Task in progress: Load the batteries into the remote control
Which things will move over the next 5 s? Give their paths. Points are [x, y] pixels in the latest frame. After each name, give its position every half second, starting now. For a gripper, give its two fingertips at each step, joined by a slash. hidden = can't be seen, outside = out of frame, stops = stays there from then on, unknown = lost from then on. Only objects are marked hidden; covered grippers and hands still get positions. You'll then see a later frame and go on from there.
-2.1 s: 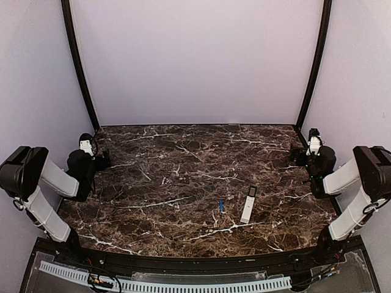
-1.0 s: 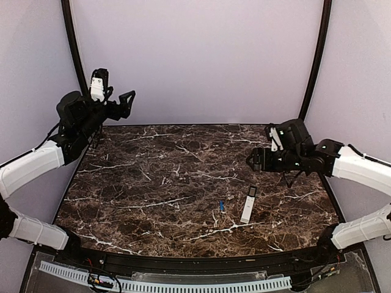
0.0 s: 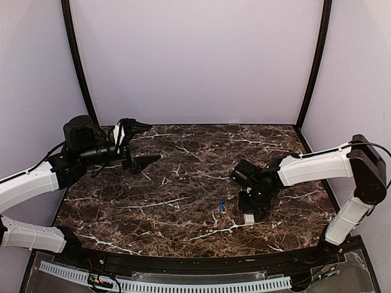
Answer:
white remote control: [247, 206] [220, 204] [196, 205] [186, 212] [188, 210] [192, 196] [191, 197] [191, 191] [192, 169] [185, 167] [183, 166]
flat white battery cover: hidden hidden hidden hidden hidden [192, 194] [191, 196] [191, 190] [192, 169] [185, 167] [183, 166]
robot's left gripper: [152, 128]/[160, 157] [183, 182]/[175, 215] [185, 192]/[176, 218] [181, 198]/[178, 208] [182, 197]/[180, 205] [184, 195]/[184, 203] [185, 199]/[184, 206] [185, 185]/[183, 209] [162, 155]/[169, 196] [166, 158]/[170, 179] [166, 161]/[169, 175]
robot's right gripper: [244, 210]/[251, 210] [227, 204]/[233, 203] [190, 215]/[195, 212] [186, 216]/[190, 213] [186, 212]/[197, 201] [207, 194]/[213, 166] [196, 202]/[197, 190] [196, 198]/[197, 192] [199, 168]/[201, 166] [193, 166]/[193, 164] [192, 163]/[192, 162]

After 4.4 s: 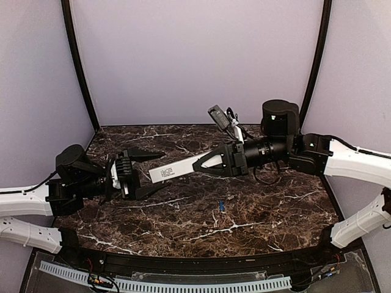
robot's left gripper: [165, 155]/[171, 183] [167, 160]/[170, 179] [166, 159]/[170, 180] [165, 164]/[168, 177] [165, 165]/[167, 178] [167, 169]/[169, 181] [164, 165]/[166, 177] [163, 162]/[165, 174] [165, 173]/[166, 185] [166, 176]/[166, 187] [160, 159]/[164, 187]
robot's right gripper: [194, 167]/[194, 165] [192, 163]/[192, 162] [190, 164]/[190, 163] [189, 164]/[191, 162] [177, 164]/[184, 161] [181, 169]/[186, 167] [212, 164]/[216, 154] [211, 184]/[213, 146] [192, 189]/[191, 164] [191, 185]/[190, 174] [193, 179]/[193, 168]

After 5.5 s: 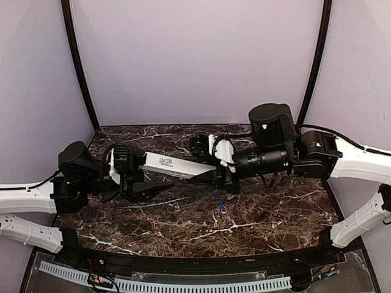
white remote control: [180, 168] [179, 169] [178, 170] [173, 162] [175, 160] [173, 159] [170, 158] [170, 158] [172, 162] [173, 161] [172, 153]
flat white battery cover: [180, 167] [180, 168] [179, 169] [173, 161] [175, 159] [173, 159] [171, 158] [171, 158] [172, 162] [176, 178] [184, 237]
robot's left gripper: [172, 160]/[173, 183] [175, 161]/[175, 179] [174, 164]/[174, 176] [165, 154]/[167, 168] [168, 154]/[170, 168] [166, 154]/[168, 167] [162, 153]/[165, 167] [162, 154]/[165, 167] [164, 156]/[167, 168] [167, 157]/[170, 169] [170, 157]/[173, 168]
robot's right gripper: [188, 180]/[188, 169] [188, 182]/[188, 170] [187, 188]/[189, 160] [213, 160]/[218, 145] [184, 157]/[186, 151] [184, 153]/[183, 151] [199, 164]/[198, 158] [217, 158]/[217, 155] [205, 163]/[205, 162] [205, 163]/[205, 162] [205, 159]/[206, 158]

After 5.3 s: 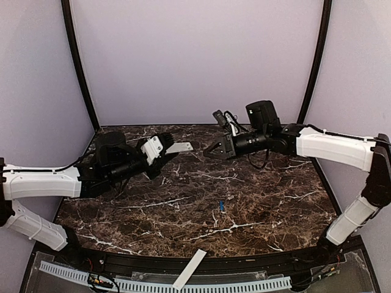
white remote control: [171, 149] [154, 138] [141, 137] [138, 142] [140, 143] [141, 144] [141, 145] stops
flat white battery cover: [189, 270] [190, 272] [190, 272] [190, 272] [189, 271] [189, 270] [189, 269] [191, 252] [205, 210] [228, 175] [241, 176]
robot's left gripper: [173, 146]/[177, 153] [152, 133]/[158, 138] [136, 136]/[142, 141] [137, 139]/[143, 145] [138, 140]/[144, 146] [139, 141]/[145, 147] [139, 141]/[145, 147] [140, 142]/[146, 148] [139, 141]/[145, 147] [140, 142]/[146, 148] [142, 144]/[148, 150]
robot's right gripper: [203, 155]/[205, 155] [197, 239]/[194, 221] [203, 271]/[189, 257] [199, 277]/[186, 268] [195, 274]/[184, 266] [191, 272]/[185, 268] [192, 272]/[186, 267] [193, 258]/[188, 253] [206, 208]/[204, 202] [226, 174]/[228, 169] [238, 181]/[242, 178]

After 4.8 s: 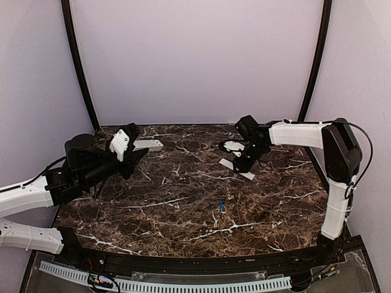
white remote control: [142, 146] [144, 147] [145, 147] [145, 147] [149, 154] [161, 171] [163, 176] [163, 177] [178, 205] [193, 233] [194, 235]
flat white battery cover: [237, 169] [245, 184] [250, 198] [252, 203] stops
robot's left gripper: [141, 143]/[147, 149] [142, 144]/[148, 150] [143, 145]/[149, 151] [143, 145]/[149, 151] [147, 147]/[152, 154] [158, 168]/[159, 177] [160, 172]/[160, 182] [160, 172]/[160, 182] [132, 135]/[143, 167] [128, 130]/[145, 155] [128, 131]/[145, 155]
robot's right gripper: [235, 171]/[238, 167] [243, 183]/[247, 181] [247, 198]/[253, 196] [248, 205]/[255, 203] [243, 202]/[253, 198] [197, 184]/[201, 164] [175, 194]/[175, 173] [171, 189]/[170, 180] [187, 218]/[188, 210] [202, 239]/[203, 232] [202, 241]/[203, 230]

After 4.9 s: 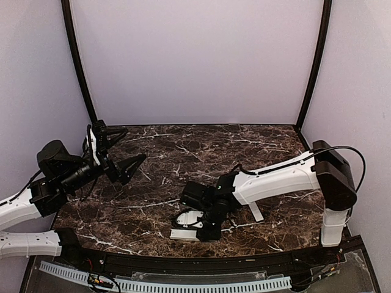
small gray battery: hidden hidden [230, 197] [230, 197] hidden [230, 197] [230, 197] [221, 200] [211, 203] [203, 217] [203, 224]
robot's left gripper: [128, 131]/[145, 155] [130, 131]/[149, 153] [137, 132]/[158, 147] [141, 140]/[160, 153] [143, 140]/[161, 155] [143, 138]/[161, 155] stops
robot's right gripper: [202, 241]/[203, 230] [198, 218]/[200, 204] [231, 149]/[247, 140] [221, 190]/[230, 188] [223, 200]/[231, 190] [226, 194]/[226, 184] [230, 198]/[230, 192] [231, 198]/[231, 197] [216, 199]/[217, 198] [202, 227]/[202, 226] [206, 233]/[206, 232]

